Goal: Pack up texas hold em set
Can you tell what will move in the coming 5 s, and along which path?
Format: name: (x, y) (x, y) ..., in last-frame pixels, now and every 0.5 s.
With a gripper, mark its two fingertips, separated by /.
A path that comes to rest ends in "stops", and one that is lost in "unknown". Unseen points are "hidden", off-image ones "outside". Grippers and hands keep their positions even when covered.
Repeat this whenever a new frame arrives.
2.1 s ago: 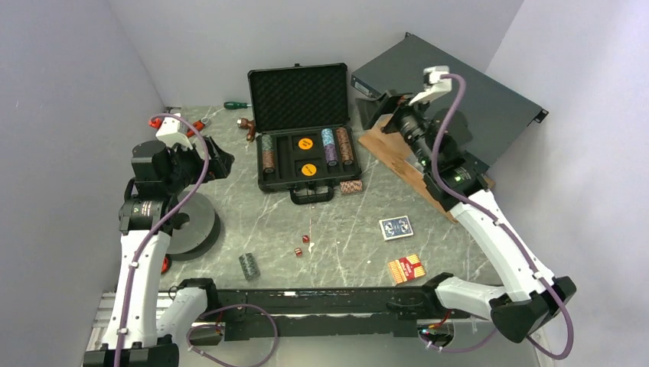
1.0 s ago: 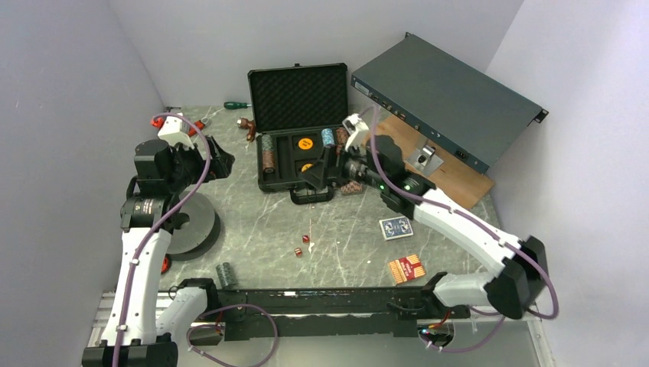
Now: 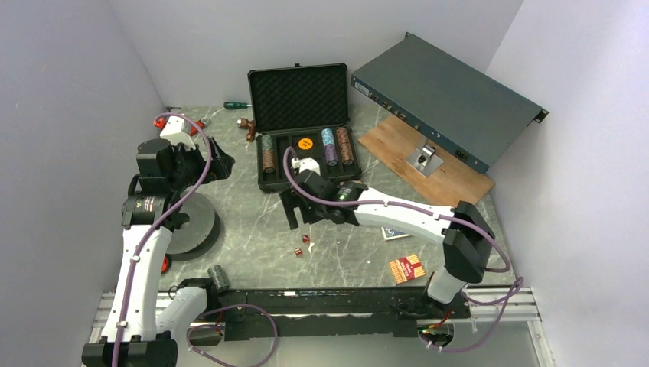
green poker chip stack: (218, 278) (218, 278) (218, 278) (218, 278) (218, 278) (221, 279) (235, 277) hidden hidden hidden (330, 224)
robot's left gripper: (205, 163)/(233, 159) (199, 164)/(228, 158) (178, 154)/(211, 145) (164, 150)/(199, 141) (159, 154)/(196, 146) (158, 160)/(195, 152) (161, 163)/(197, 155) (179, 173)/(212, 166) (204, 187)/(232, 179) (218, 191)/(243, 185) (219, 191)/(244, 185)
robot's right gripper: (289, 221)/(317, 210) (244, 244)/(270, 230) (215, 260)/(240, 246) (203, 269)/(226, 256) (208, 275)/(232, 263) (210, 278)/(228, 268) (225, 274)/(237, 267) (259, 244)/(272, 239) (311, 219)/(323, 215) (325, 219)/(337, 216) (322, 216)/(340, 211)

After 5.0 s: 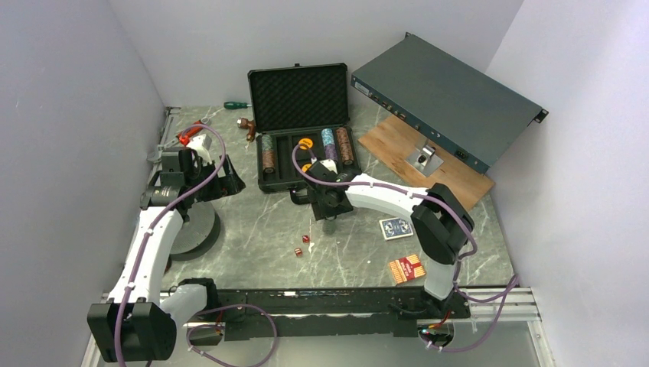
green poker chip stack: (330, 224) (330, 226) (330, 226) (330, 226) (330, 226) (321, 209) (308, 185) hidden hidden hidden hidden
robot's right gripper: (322, 216)/(340, 211) (319, 217)/(342, 211) (317, 220)/(339, 214) (319, 223)/(339, 218) (322, 225)/(334, 222) (312, 205)/(324, 202) (294, 180)/(306, 177) (282, 158)/(294, 155) (279, 149)/(290, 146) (280, 158)/(290, 155) (281, 166)/(301, 159)

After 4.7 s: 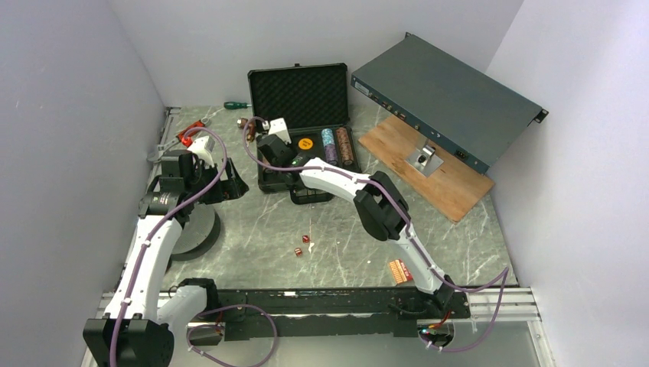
robot's right gripper: (281, 162)/(291, 159) (284, 151)/(301, 146) (283, 171)/(286, 170) (280, 179)/(283, 179) (284, 176)/(287, 175) (285, 170)/(290, 169) (283, 167)/(288, 166) (280, 161)/(287, 160) (279, 157)/(287, 155) (279, 153)/(284, 152) (278, 142)/(283, 140)

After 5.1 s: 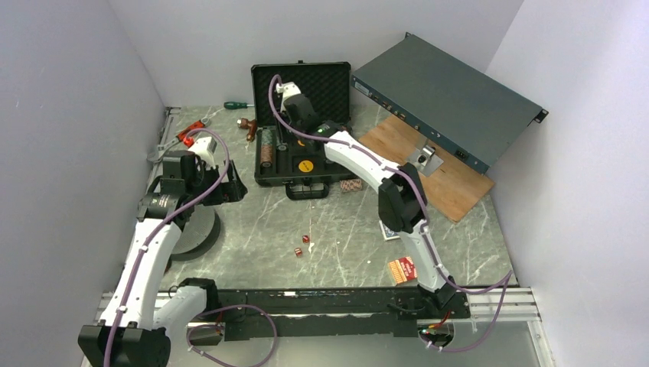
robot's left gripper: (219, 193)/(246, 189) (215, 188)/(243, 185) (218, 186)/(245, 184) (245, 193)/(270, 197) (266, 213)/(290, 221) (285, 224)/(304, 232) (297, 229)/(312, 235) (299, 234)/(311, 238) (300, 236)/(310, 238) (307, 236)/(307, 236) (307, 232)/(307, 232)
robot's right gripper: (276, 134)/(283, 132) (295, 144)/(306, 140) (322, 168)/(345, 163) (340, 190)/(365, 186) (346, 194)/(371, 192) (350, 169)/(378, 165) (353, 164)/(383, 159) stops

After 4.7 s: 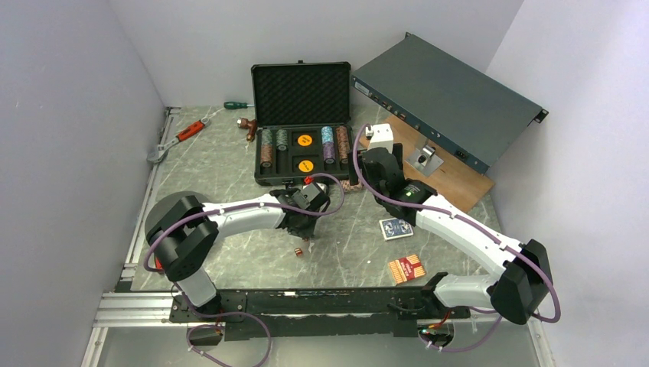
red die: (305, 237) hidden hidden hidden hidden hidden (264, 169) stops
robot's left gripper: (307, 236)/(307, 236) (309, 220)/(309, 220) (293, 191)/(293, 191) (268, 157)/(269, 157) (258, 156)/(258, 156) (260, 159)/(260, 159) (265, 165)/(265, 165) (261, 168)/(270, 167) (251, 166)/(272, 162) (232, 151)/(259, 148) (214, 172)/(243, 173)
robot's right gripper: (356, 166)/(385, 162) (357, 167)/(386, 163) (358, 167)/(388, 163) (358, 167)/(388, 163) (357, 167)/(387, 163) (357, 167)/(387, 163) (357, 168)/(386, 164) (356, 168)/(386, 164) (356, 168)/(386, 164) (354, 173)/(384, 168) (341, 187)/(369, 179)

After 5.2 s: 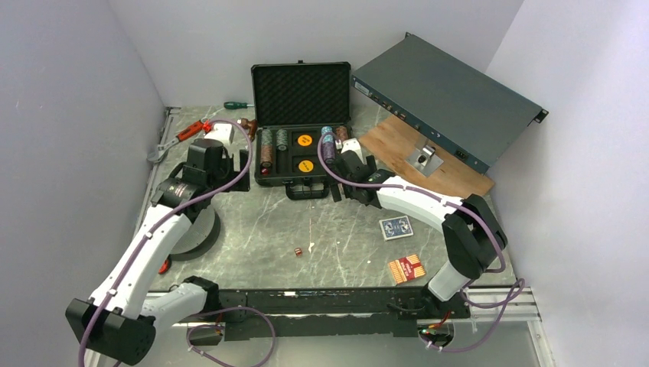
brown poker chip stack: hidden hidden hidden hidden (351, 186) (351, 186) (351, 186) (351, 193) (324, 211) (313, 214) (306, 211)
robot's right gripper: (340, 191)/(367, 183) (334, 191)/(362, 184) (332, 185)/(360, 179) (336, 189)/(363, 183) (338, 184)/(364, 180) (338, 187)/(363, 183) (342, 188)/(361, 184) (337, 198)/(356, 193) (310, 227)/(322, 213) (304, 224)/(319, 202) (307, 188)/(328, 169)

